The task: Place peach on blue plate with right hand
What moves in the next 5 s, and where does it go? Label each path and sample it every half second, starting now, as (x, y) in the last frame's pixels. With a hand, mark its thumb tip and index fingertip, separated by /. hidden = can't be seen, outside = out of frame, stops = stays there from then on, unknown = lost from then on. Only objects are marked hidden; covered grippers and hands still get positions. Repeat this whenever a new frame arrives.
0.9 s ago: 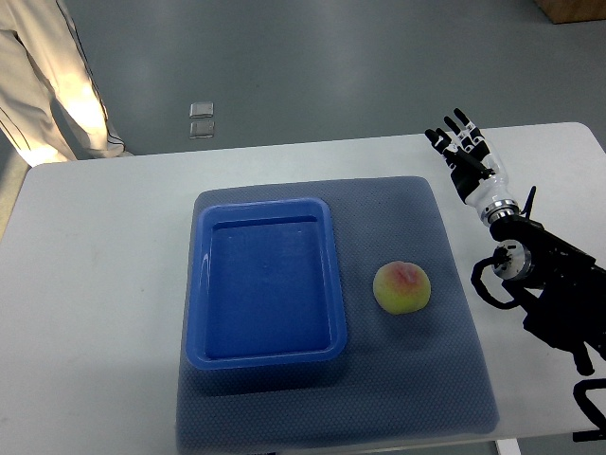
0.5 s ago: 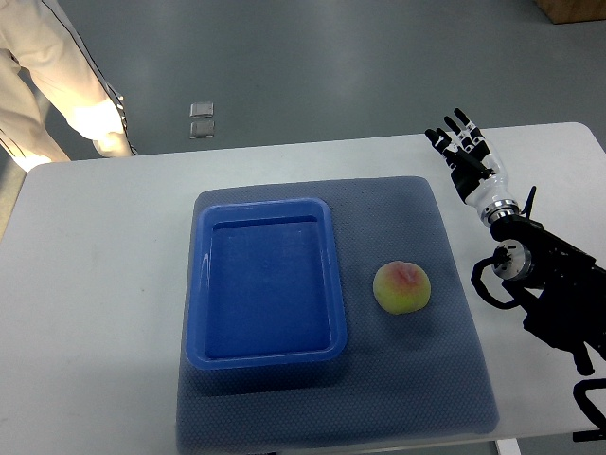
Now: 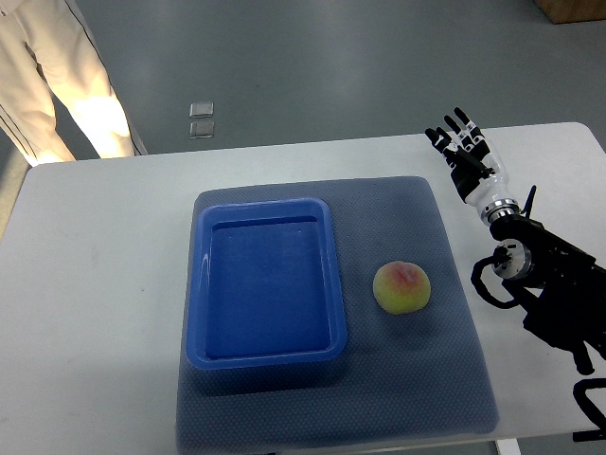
right robot hand: (447, 153)/(456, 109) (447, 151)/(457, 108) (450, 150)/(460, 106) (456, 138)/(468, 92) (413, 134)/(432, 76) (431, 203)/(400, 148) (441, 263)/(374, 216) (431, 294)/(363, 252) (425, 310)/(358, 269) (416, 314)/(356, 276) (408, 310)/(355, 279)

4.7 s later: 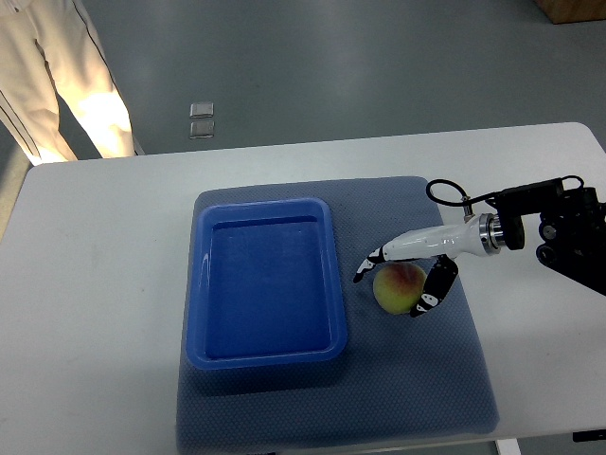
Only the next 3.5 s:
yellow-red peach: (401, 287) (398, 280) (394, 273) (343, 264) (287, 265) (265, 269) (259, 272) (253, 274)
right robot hand: (412, 315)/(354, 281) (405, 307)/(356, 278) (399, 299)/(358, 276) (349, 290)/(309, 269) (292, 292)/(252, 268) (280, 266)/(250, 232) (294, 218)/(280, 170) (309, 171)/(310, 108)

